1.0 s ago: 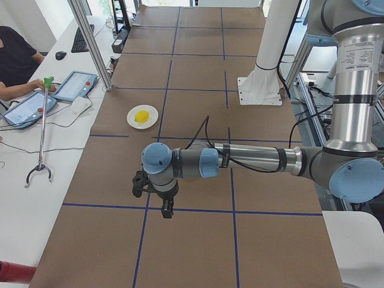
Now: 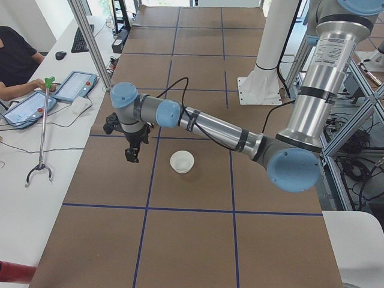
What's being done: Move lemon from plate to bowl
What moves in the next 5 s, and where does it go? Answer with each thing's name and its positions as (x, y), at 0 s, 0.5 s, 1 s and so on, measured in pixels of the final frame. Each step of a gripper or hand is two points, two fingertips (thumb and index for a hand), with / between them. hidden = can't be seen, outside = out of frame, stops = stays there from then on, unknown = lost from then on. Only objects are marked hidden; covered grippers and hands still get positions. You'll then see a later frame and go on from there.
yellow lemon: hidden hidden (142, 116) (142, 116) (142, 116) (142, 116) (142, 116) (141, 116) (140, 116) (153, 125) (165, 135)
robot gripper: (131, 161)/(135, 162) (138, 141)/(140, 140) (146, 121)/(145, 118) (143, 117)/(142, 114) (137, 120)/(136, 116) (137, 121)/(135, 117) (142, 123)/(140, 117) (142, 123)/(141, 117) (142, 122)/(140, 116) (155, 132)/(155, 127) (168, 142)/(169, 137)
human hand: (46, 83)/(56, 87) (31, 60)/(39, 63) (16, 37)/(22, 39) (27, 38)/(32, 38) (47, 47)/(51, 47) (58, 52)/(62, 52) (59, 52)/(65, 53) (58, 52)/(64, 53) (58, 51)/(64, 53) (63, 45)/(69, 46) (69, 39)/(74, 39)

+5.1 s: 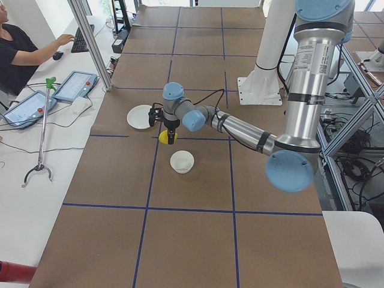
yellow lemon: (167, 137) (174, 147) (181, 156) (184, 161) (186, 163) (187, 164) (187, 164) hidden hidden hidden hidden
robot gripper: (170, 144)/(172, 139) (178, 154)/(179, 148) (185, 164)/(186, 158) (183, 167)/(185, 161) (178, 167)/(180, 162) (171, 184)/(173, 180) (168, 202)/(171, 198) (175, 210)/(177, 206) (181, 218)/(182, 214) stops
human hand: (70, 38)/(75, 38) (67, 38)/(73, 38) (65, 37)/(71, 39) (63, 43)/(69, 44) (60, 50)/(66, 52) (59, 52)/(65, 53) (58, 52)/(65, 54) (56, 53)/(62, 55) (53, 55)/(59, 58) (50, 70)/(54, 75) (48, 79)/(51, 86)

